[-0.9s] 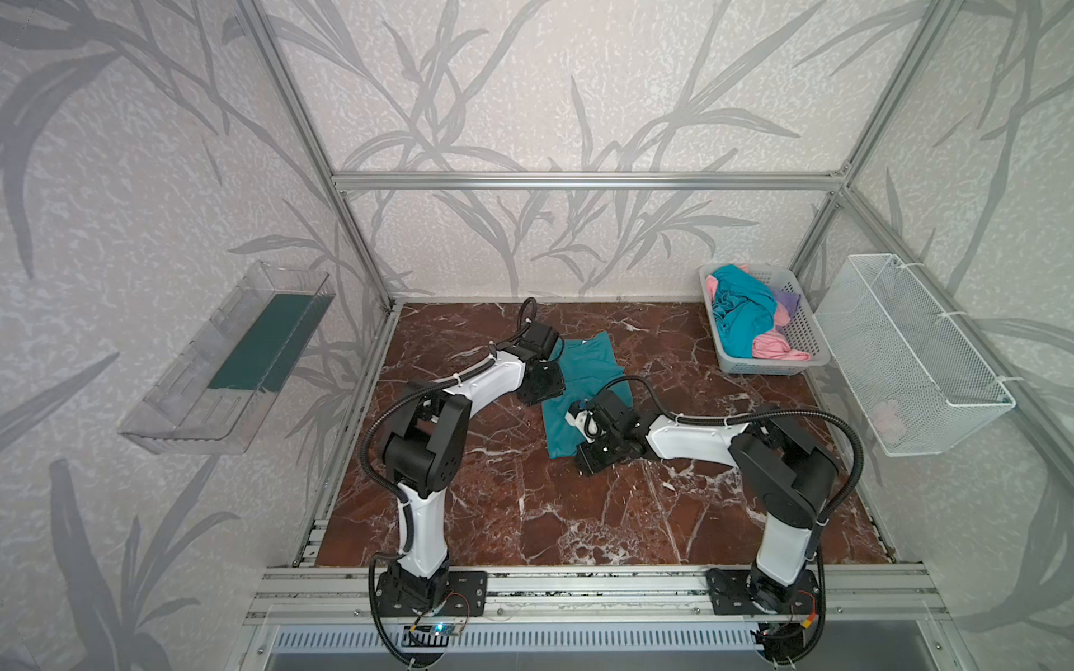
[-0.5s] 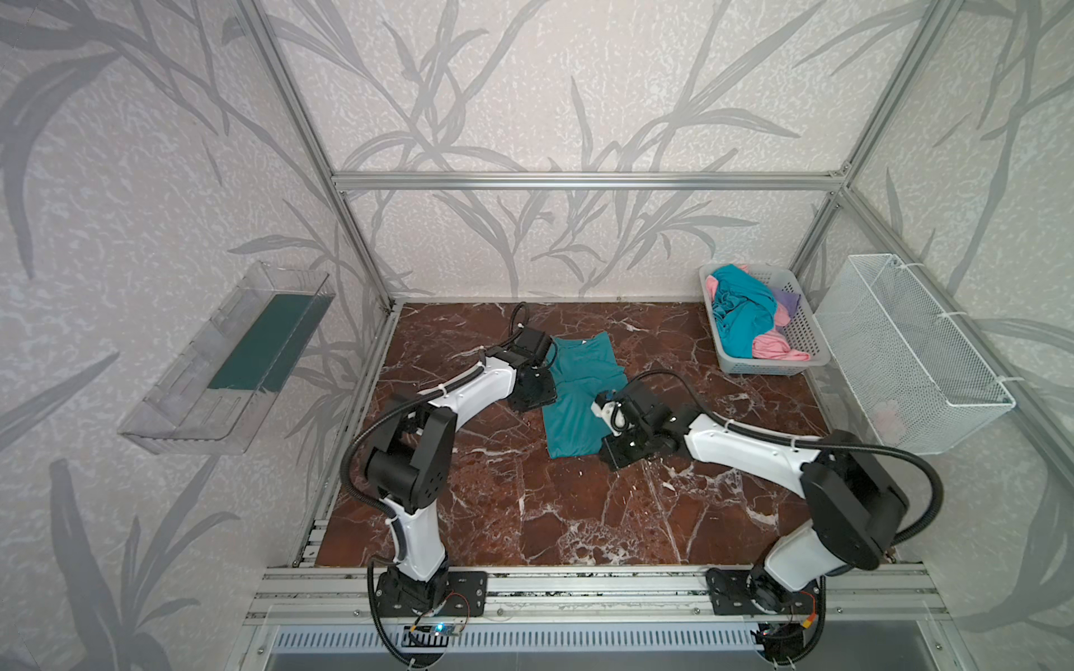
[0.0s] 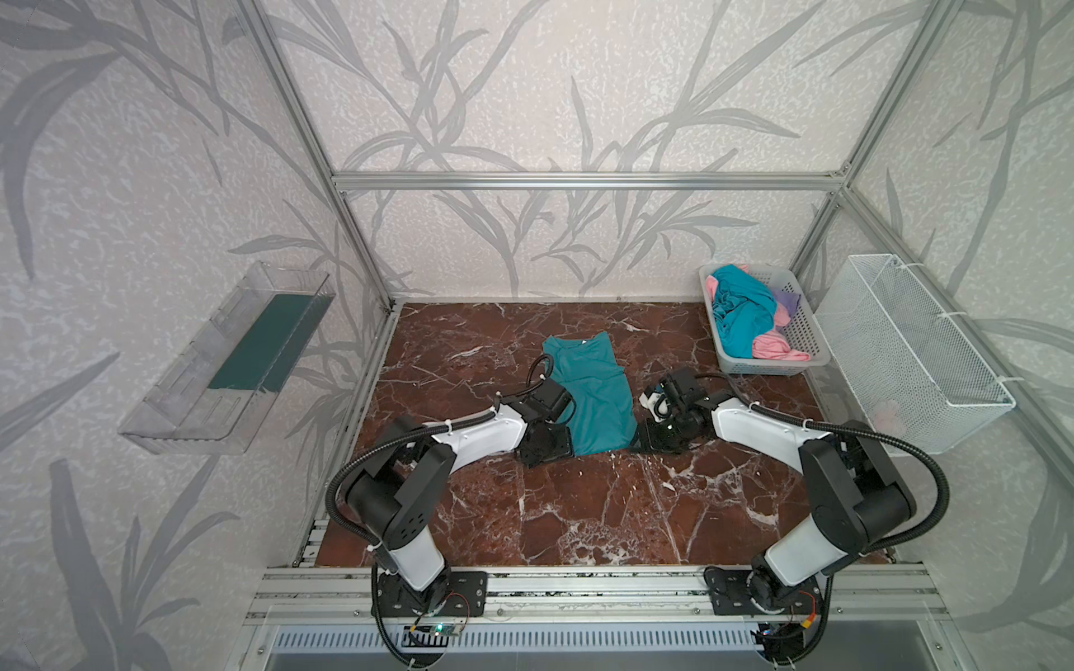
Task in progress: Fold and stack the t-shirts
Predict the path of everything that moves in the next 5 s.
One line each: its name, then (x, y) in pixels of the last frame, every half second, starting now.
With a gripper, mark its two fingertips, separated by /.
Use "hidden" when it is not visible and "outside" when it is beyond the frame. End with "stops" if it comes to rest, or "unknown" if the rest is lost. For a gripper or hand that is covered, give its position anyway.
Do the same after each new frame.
robot's left gripper: (544, 460)/(569, 453) (565, 451)/(565, 450) (563, 446)/(563, 446) (559, 405)/(559, 405) (558, 361)/(558, 361) (548, 363)/(559, 354) (534, 370)/(551, 359) (547, 404)/(558, 397) (549, 397)/(563, 390) (556, 367)/(559, 365) (539, 356)/(548, 350)
robot's right gripper: (631, 449)/(646, 451) (625, 439)/(630, 440) (643, 447)/(644, 447) (639, 409)/(640, 410) (625, 368)/(626, 369) (618, 358)/(626, 364) (629, 350)/(641, 353) (623, 394)/(630, 396) (622, 360)/(629, 362) (608, 358)/(611, 359) (609, 351)/(612, 352)

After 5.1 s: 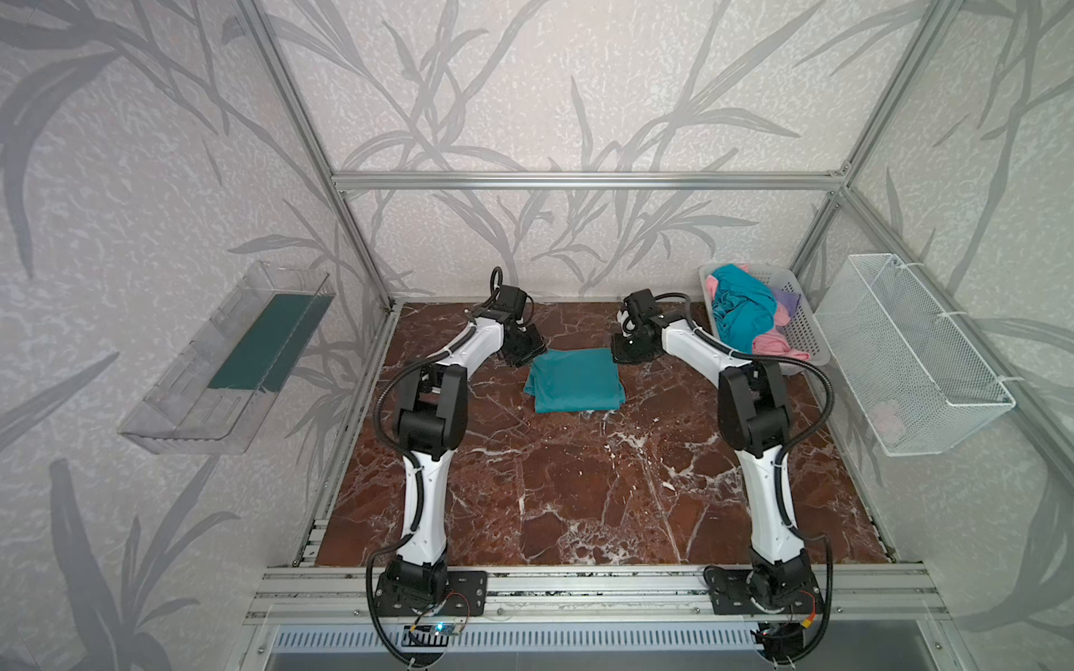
teal t-shirt: (576, 381) (576, 381) (568, 381) (511, 379) (471, 370) (461, 353) (450, 336) stops
robot's left gripper: (534, 358)/(548, 350) (532, 377)/(549, 367) (546, 388)/(562, 382) (473, 383)/(488, 373) (467, 378)/(487, 369) (471, 391)/(489, 380) (457, 349)/(474, 340) (456, 347)/(476, 338) (430, 342)/(469, 324) (414, 430)/(455, 417) (415, 402)/(455, 392)
robot's right gripper: (615, 357)/(618, 357) (627, 382)/(631, 382) (628, 383)/(635, 383) (629, 382)/(635, 382) (632, 385)/(638, 385) (632, 383)/(639, 383) (624, 389)/(631, 390) (622, 386)/(628, 387) (655, 360)/(696, 356) (693, 406)/(737, 402) (701, 387)/(743, 386)

